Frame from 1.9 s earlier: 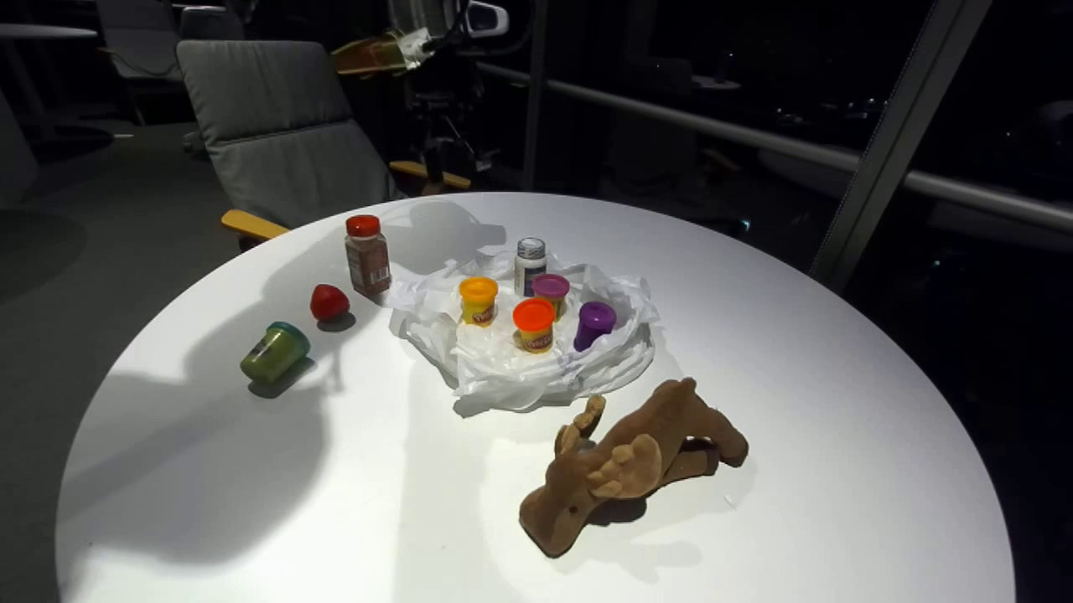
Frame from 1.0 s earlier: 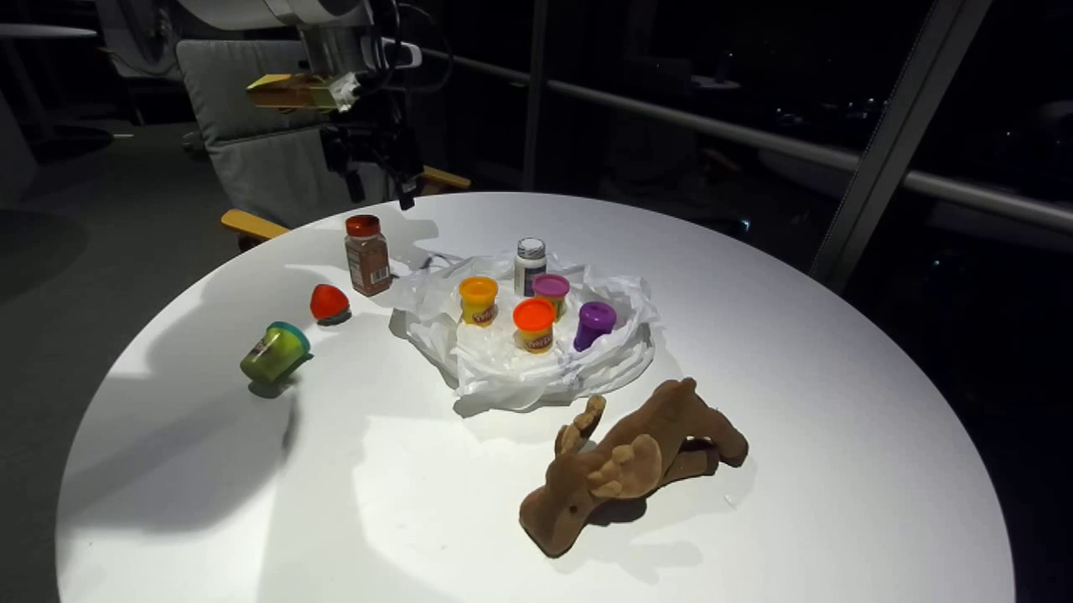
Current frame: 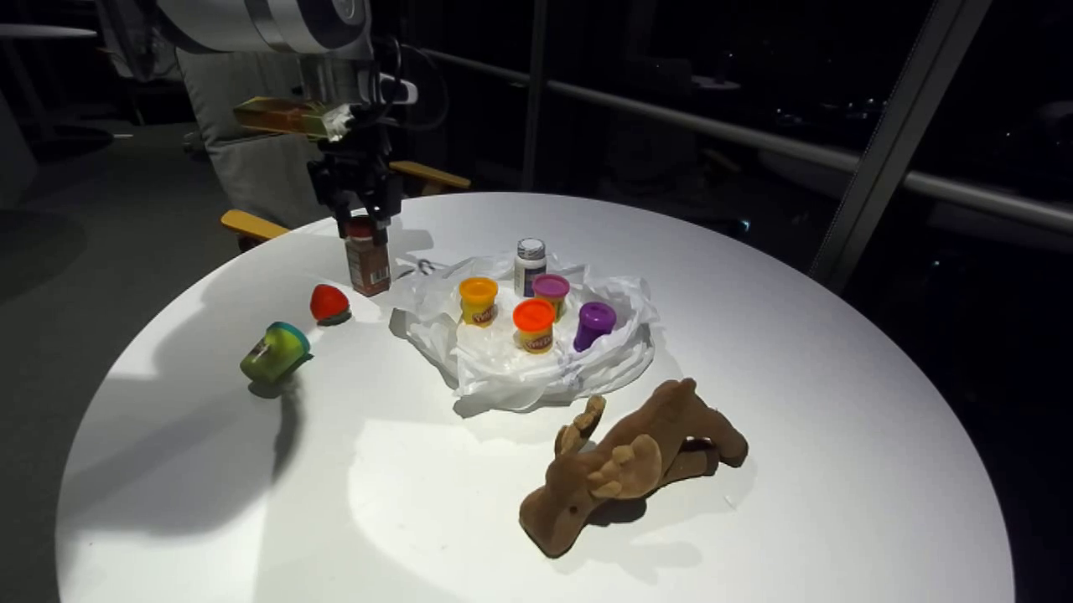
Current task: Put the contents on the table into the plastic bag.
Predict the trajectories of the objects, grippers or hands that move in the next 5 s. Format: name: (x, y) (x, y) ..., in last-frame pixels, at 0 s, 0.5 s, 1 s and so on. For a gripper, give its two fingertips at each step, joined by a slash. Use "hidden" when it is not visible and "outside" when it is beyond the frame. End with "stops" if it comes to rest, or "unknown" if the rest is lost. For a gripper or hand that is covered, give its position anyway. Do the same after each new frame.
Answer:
spice jar with red lid: (367, 256) (382, 248) (439, 223) (482, 235) (488, 235) (483, 232) (477, 248) (481, 265) stops
black robot gripper: (345, 238)/(381, 241) (363, 227)/(395, 230) (416, 198)/(450, 199) (460, 210)/(494, 210) (465, 210)/(502, 211) (461, 209)/(497, 211) (456, 227)/(491, 228) (446, 249)/(485, 251) (378, 260)/(428, 259) (310, 272)/(370, 266) (300, 281)/(361, 281)

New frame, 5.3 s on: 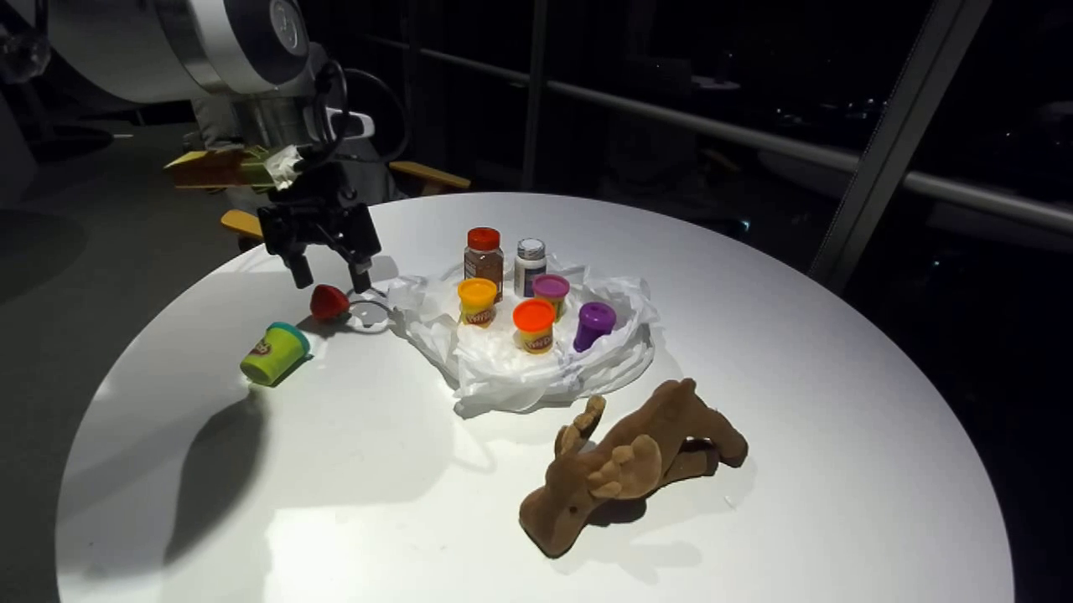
red toy strawberry: (329, 303) (329, 303) (335, 305) (357, 289) (399, 274) (464, 268) (498, 279) (512, 300) stops
black robot gripper: (303, 286)/(362, 291) (309, 292)/(365, 302) (317, 307)/(352, 312) (339, 291)/(373, 295) (382, 275)/(413, 282) (450, 268)/(476, 280) (487, 279)/(508, 290) (499, 275)/(523, 291) (466, 253)/(498, 267) (408, 228)/(452, 238) (311, 267)/(368, 278)

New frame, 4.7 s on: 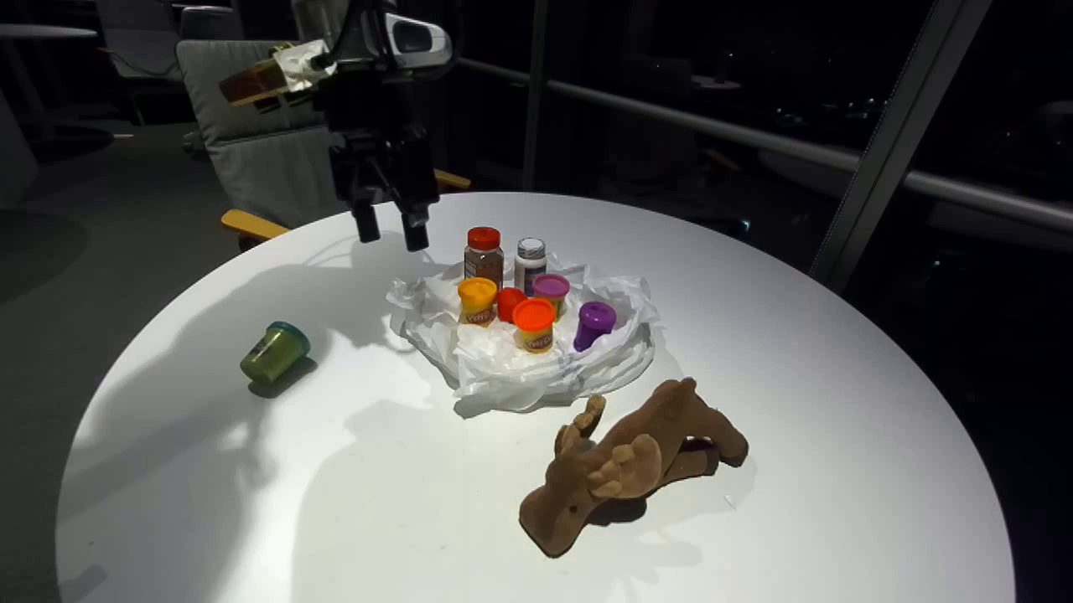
green Play-Doh tub with teal lid: (275, 353) (275, 353) (275, 353) (275, 353) (277, 354) (323, 330) (397, 299) (443, 301) (490, 304) (508, 307) (509, 312)
black robot gripper: (369, 240)/(418, 248) (287, 280)/(350, 292) (231, 315)/(308, 326) (217, 337)/(298, 347) (244, 349)/(302, 358) (311, 329)/(345, 337) (386, 296)/(417, 307) (432, 296)/(459, 307) (478, 296)/(501, 308) (509, 292)/(537, 308) (531, 286)/(569, 308)

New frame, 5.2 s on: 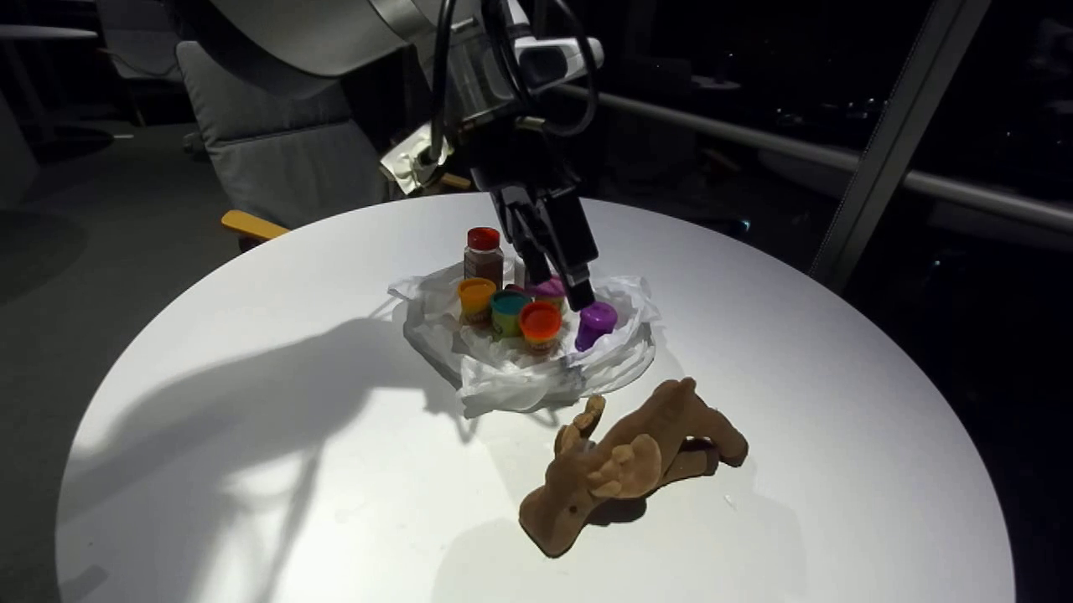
brown plush moose: (629, 462) (629, 462) (629, 462) (633, 461) (643, 448) (631, 314) (554, 225) (521, 224) (525, 254) (528, 278) (528, 276)
black robot gripper: (540, 283)/(582, 308) (596, 343)/(656, 379) (657, 419)/(728, 459) (670, 421)/(717, 448) (683, 410)/(710, 427) (652, 271)/(677, 284) (576, 190)/(600, 201) (549, 197)/(571, 209) (558, 232)/(578, 246) (558, 257)/(580, 275) (510, 243)/(552, 268)

